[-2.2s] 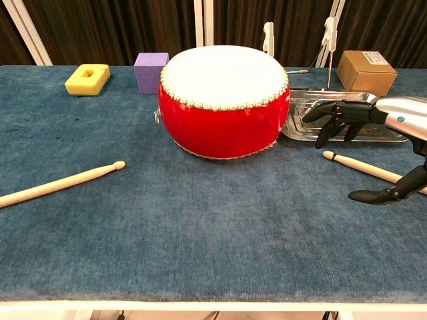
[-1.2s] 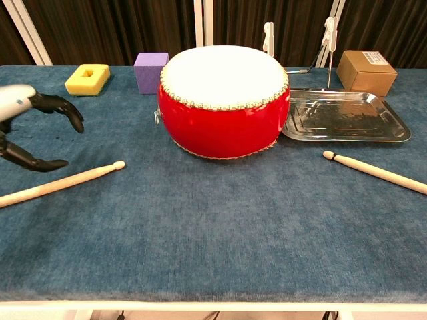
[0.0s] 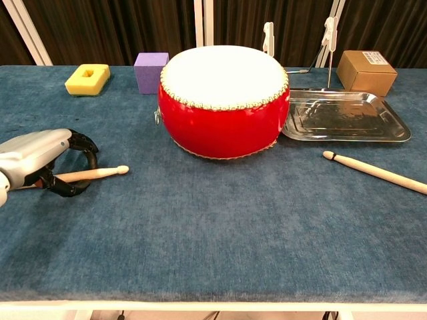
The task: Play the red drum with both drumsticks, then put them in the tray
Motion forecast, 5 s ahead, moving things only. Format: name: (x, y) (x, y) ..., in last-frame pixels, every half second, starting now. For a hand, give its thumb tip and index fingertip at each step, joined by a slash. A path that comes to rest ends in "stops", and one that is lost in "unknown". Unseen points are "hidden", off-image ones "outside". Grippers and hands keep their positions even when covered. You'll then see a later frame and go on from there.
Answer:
plain wooden drumstick: (63, 178) (47, 136) (16, 119) (0, 121) (0, 120) (0, 123) (0, 125) (0, 129) (0, 132) hidden (0, 87)
left robot hand: (87, 183)/(94, 169) (69, 119)/(71, 102) (21, 92)/(18, 75) (0, 95)/(0, 72) (0, 95)/(0, 76) (2, 91)/(0, 88) (15, 96)/(1, 103) (32, 114)/(7, 116) (32, 124)/(11, 127) (21, 127)/(10, 132) outside

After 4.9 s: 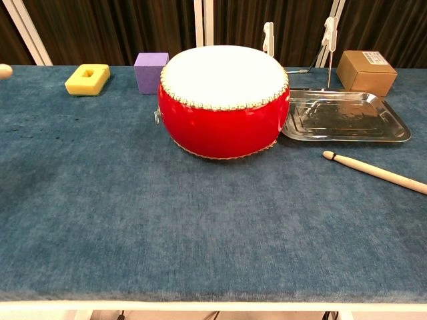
plain wooden drumstick: (0, 87) (0, 90) (0, 97) (0, 101) (0, 104) hidden hidden hidden hidden hidden hidden
wooden drumstick with black band: (381, 173) (381, 173) (381, 173) (380, 177) (375, 177) (379, 147) (376, 108) (374, 111) (375, 111) (387, 124) (395, 120)
right robot hand: outside (382, 181)/(370, 154) (385, 183)/(376, 160) (374, 186)/(369, 168) (362, 183)/(360, 168) (368, 145)/(363, 123) (384, 92)/(383, 76) (375, 91)/(356, 77) (368, 110)/(351, 93) (341, 145)/(347, 132) (337, 139)/(349, 127)

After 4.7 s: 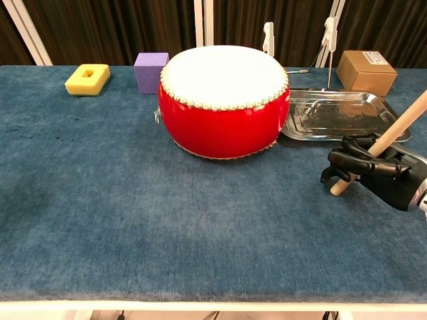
plain wooden drumstick: hidden hidden (13, 37) (77, 17) (129, 28) (145, 50) (145, 54) (137, 36) (123, 15) (133, 48) (93, 3)
wooden drumstick with black band: (394, 131) (396, 112) (395, 74) (361, 15) (312, 38) (310, 16) (300, 16) (300, 34) (300, 40) (298, 23) (326, 21)
left robot hand: outside outside outside (78, 47)/(80, 34) (124, 55)/(126, 42) (138, 73)/(139, 61) (137, 78)/(138, 65) (127, 62)/(128, 50) (113, 45)/(117, 33) (124, 73)/(127, 60) (91, 35)/(92, 22)
right robot hand: (330, 156)/(345, 143) (342, 128)/(351, 116) (354, 87)/(359, 76) (344, 41)/(345, 29) (310, 64)/(304, 53) (308, 43)/(302, 31) (300, 44)/(294, 33) (299, 61)/(292, 49) (300, 65)/(293, 54) (298, 50)/(292, 39) (324, 47)/(318, 36)

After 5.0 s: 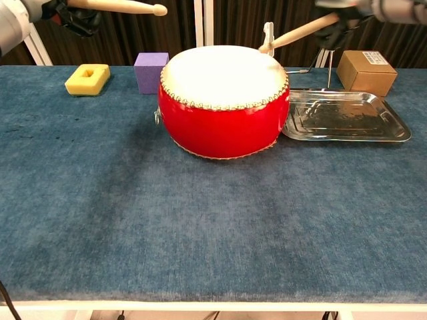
plain wooden drumstick: (93, 3) (70, 7) (64, 4) (63, 1) (81, 9) (133, 15) (155, 13) (163, 16) (169, 18) (170, 17) (170, 14)
wooden drumstick with black band: (326, 21) (387, 58) (347, 90) (348, 118) (342, 112) stops
left robot hand: (91, 35)/(92, 22) (68, 39)/(70, 26) (62, 37)/(65, 23) (61, 33)/(64, 21) (75, 41)/(79, 28) (120, 45)/(125, 32) (141, 43)/(143, 31) (147, 45)/(149, 33) (152, 47)/(154, 34) stops
right robot hand: (324, 47)/(318, 36) (381, 81)/(375, 71) (341, 116)/(338, 101) (350, 123)/(325, 89) (384, 75)/(360, 13) (330, 30)/(310, 0) (237, 17)/(226, 1) (214, 22)/(219, 9) (199, 27)/(214, 15) (195, 29)/(209, 17) (192, 27)/(205, 15)

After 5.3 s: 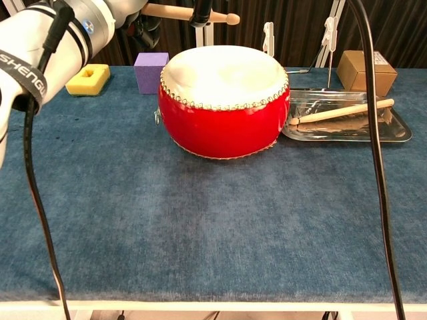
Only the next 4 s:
plain wooden drumstick: (171, 12) (172, 11) (173, 8) (183, 5) (229, 0) (330, 21) (376, 66) (356, 98) (345, 112)
left robot hand: (153, 47)/(155, 32) (155, 49)/(158, 31) (163, 60)/(168, 28) (145, 63)/(142, 26) (96, 55)/(88, 13) (49, 45)/(37, 0) outside outside outside
right robot hand: (193, 23)/(204, 11) (195, 23)/(206, 9) (197, 20)/(207, 5) (208, 16)/(218, 2) (269, 9)/(280, 0) (372, 25)/(378, 16) (417, 67)/(413, 53) (393, 98)/(385, 87) (392, 109)/(368, 73)

